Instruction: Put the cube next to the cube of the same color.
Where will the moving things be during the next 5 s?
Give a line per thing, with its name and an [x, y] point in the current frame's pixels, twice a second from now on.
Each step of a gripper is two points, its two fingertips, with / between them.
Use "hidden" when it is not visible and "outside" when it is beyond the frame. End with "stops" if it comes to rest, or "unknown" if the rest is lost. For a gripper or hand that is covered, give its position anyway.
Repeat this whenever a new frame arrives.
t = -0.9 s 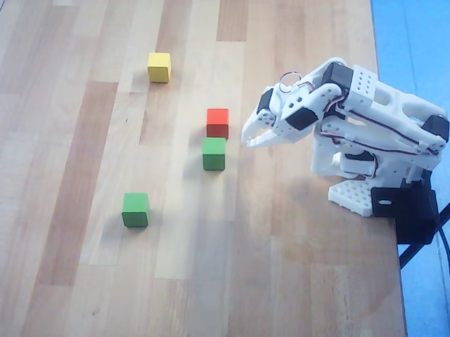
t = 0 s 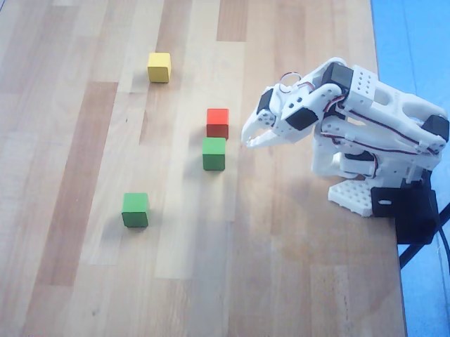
green cube: [214, 154] [214, 154] [214, 154] [214, 154] [214, 154] [214, 154] [217, 153] [200, 121] [163, 127] [141, 148] [139, 166]
white robot gripper: [244, 143]/[247, 146] [228, 121]/[233, 125] [207, 109]/[232, 115] [193, 126]/[239, 128] [191, 146]/[236, 142] [189, 158]/[232, 154] [200, 157]/[233, 156] [185, 124]/[214, 126] [145, 129]/[176, 134] [122, 150]/[154, 155] [121, 169]/[152, 172]

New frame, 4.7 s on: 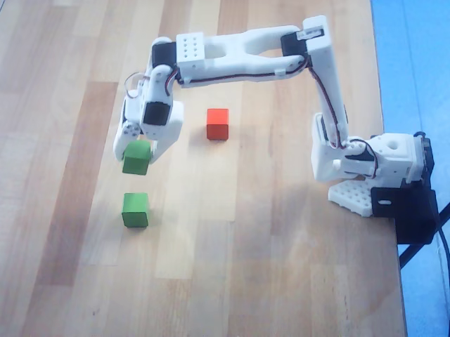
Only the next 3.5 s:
green cube: [137, 157] [140, 172] [140, 187] [135, 193] stops
white robot gripper: [119, 160]/[150, 164] [122, 175]/[153, 177] [123, 191]/[154, 192] [96, 179]/[148, 187] [134, 130]/[173, 138] [191, 117]/[207, 121] [224, 136]/[232, 139] [243, 147]/[247, 149]

